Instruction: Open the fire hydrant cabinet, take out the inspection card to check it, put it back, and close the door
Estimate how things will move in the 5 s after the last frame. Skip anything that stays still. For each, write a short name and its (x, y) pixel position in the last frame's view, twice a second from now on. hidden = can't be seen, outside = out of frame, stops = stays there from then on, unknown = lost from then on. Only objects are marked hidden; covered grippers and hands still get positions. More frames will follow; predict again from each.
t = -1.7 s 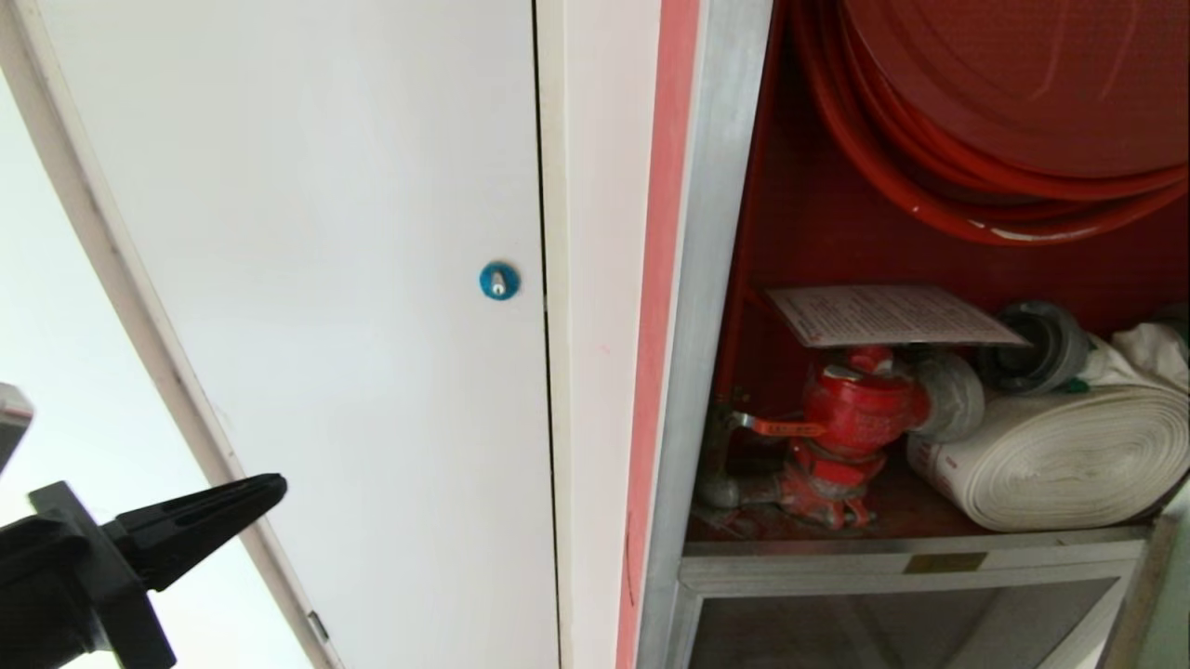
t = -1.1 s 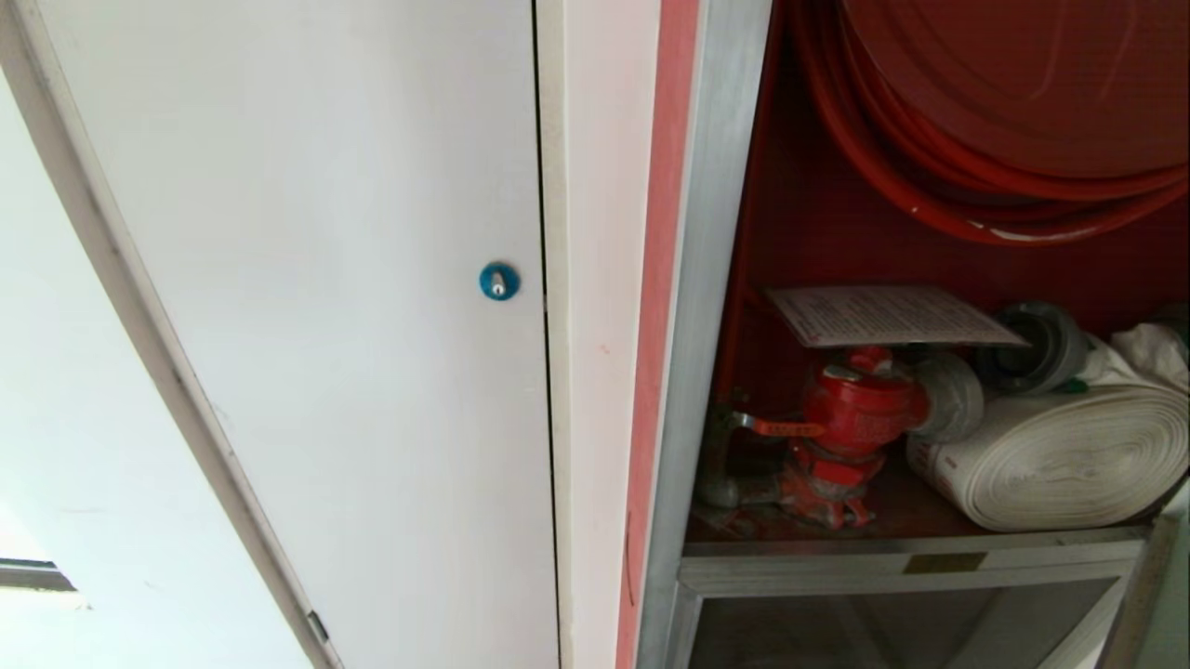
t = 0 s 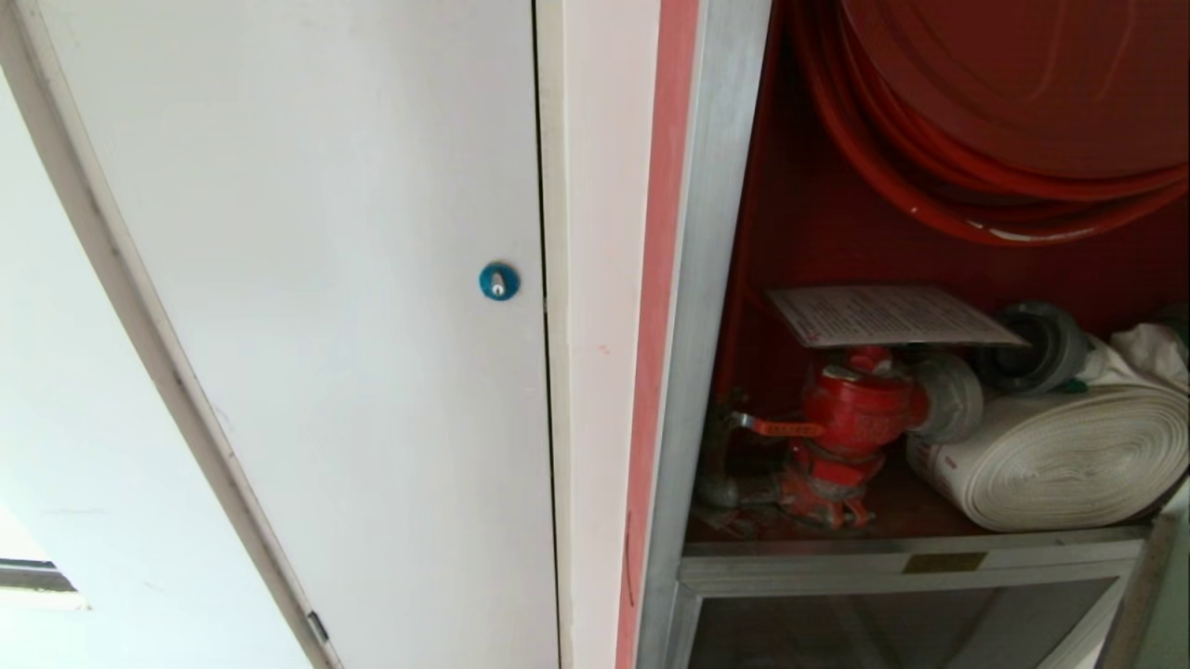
metal-framed glass cabinet door: (1157, 595) (1157, 595) (1157, 595) (1155, 593) (1122, 540) (1061, 428) (1001, 264) (929, 225) (896, 204) stops

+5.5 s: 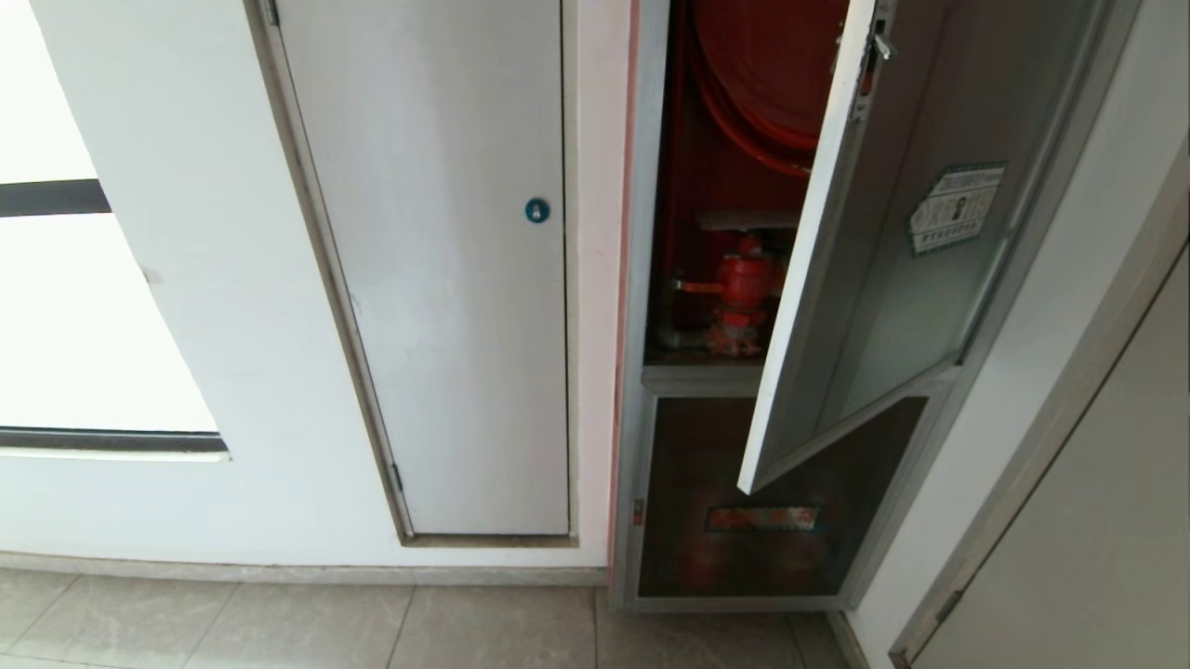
robot's right gripper: outside outside outside (1020, 210) (851, 194) (769, 231) (754, 234) (744, 241) (753, 245) (767, 243) (777, 245)

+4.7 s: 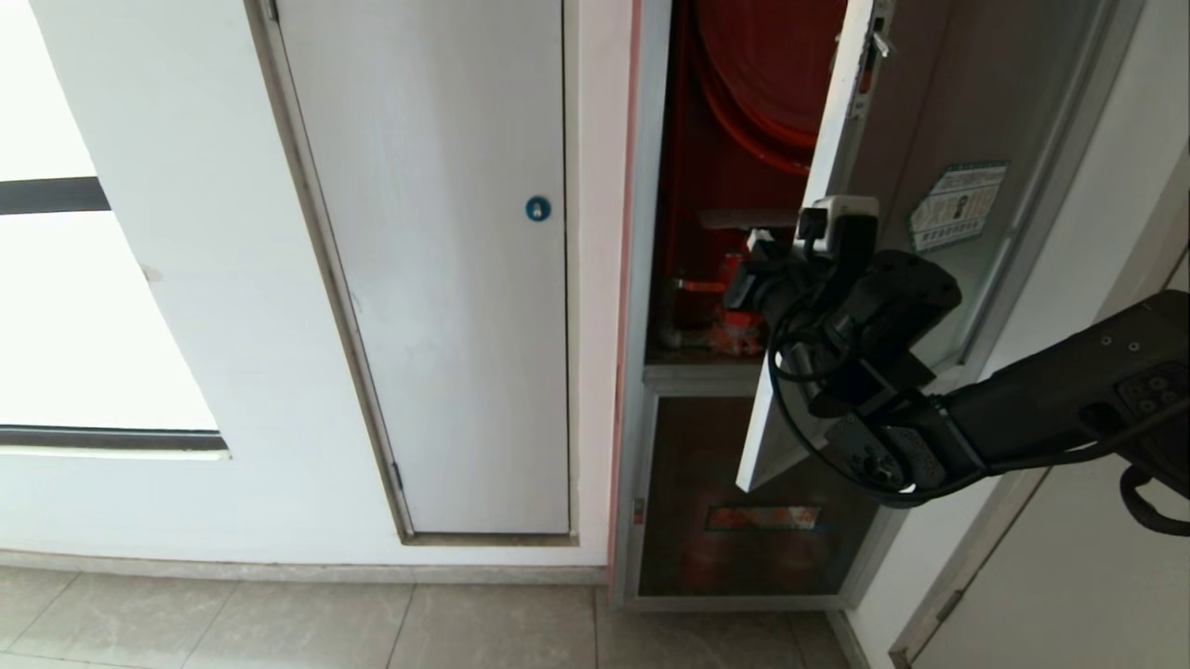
metal-framed glass cabinet door: (891, 201) (908, 205) (935, 214) (963, 225) (988, 234) (1013, 244) (1037, 255) (1058, 268) (1078, 281) (1094, 295) (1103, 310)
robot's right gripper: (769, 243) (785, 246) (822, 248) (868, 249) (919, 247) (962, 245) (1014, 240) (1077, 251) (1144, 266) outside outside

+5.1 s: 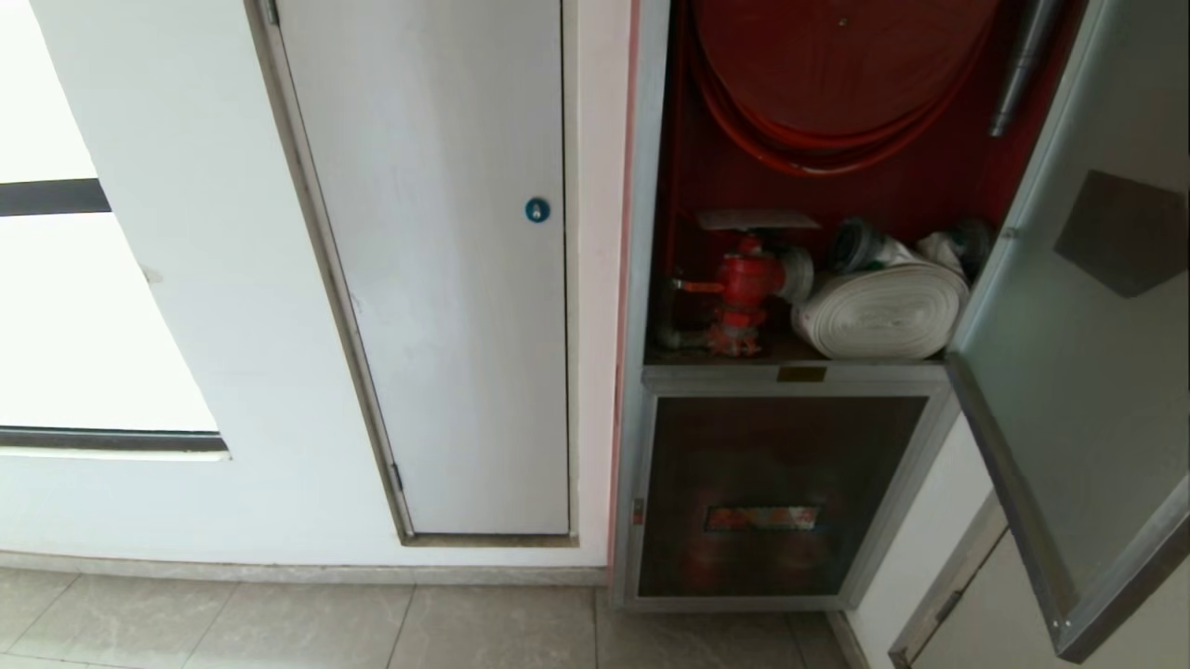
metal-framed glass cabinet door: (1104, 312) (1108, 310) (1112, 303) (1114, 292) (1115, 287) stops
robot's right gripper: outside (1043, 224) outside outside outside outside outside outside (1188, 502) outside outside

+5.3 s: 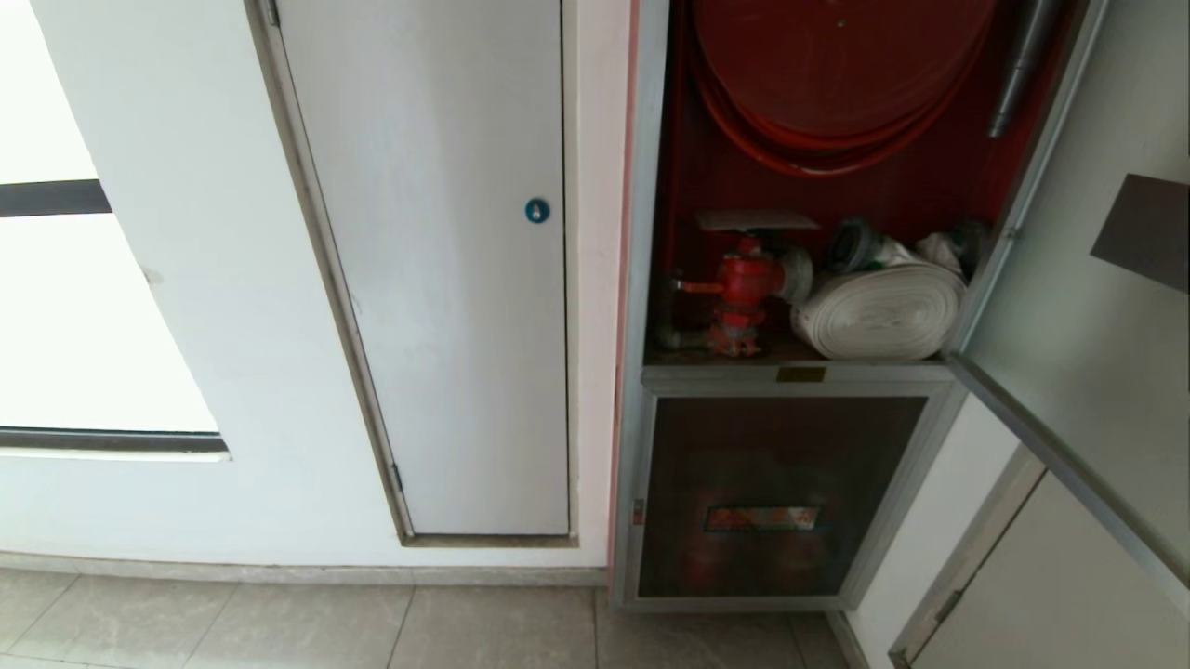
metal-framed glass cabinet door: (1116, 282) (1116, 282) (1116, 282) (1116, 282) (1120, 296) (1132, 338) (1149, 400) (1162, 455) hidden hidden hidden

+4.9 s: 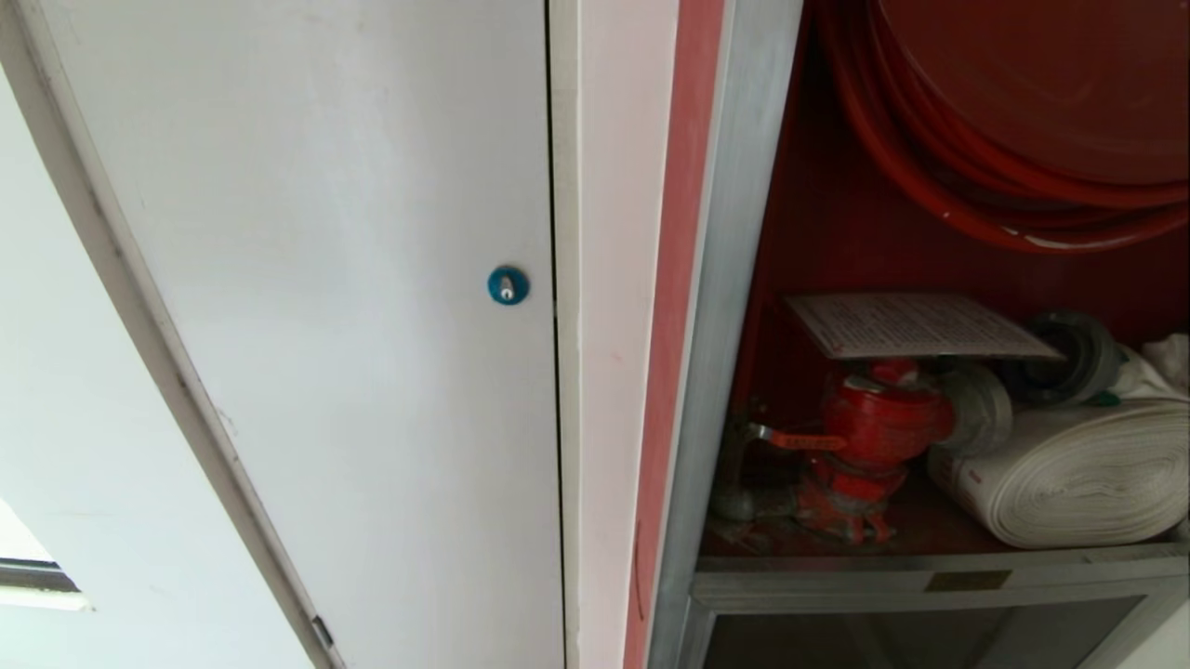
robot's right gripper: outside outside outside outside outside outside outside (1136, 393) (1075, 362) (1039, 336) (1017, 323)

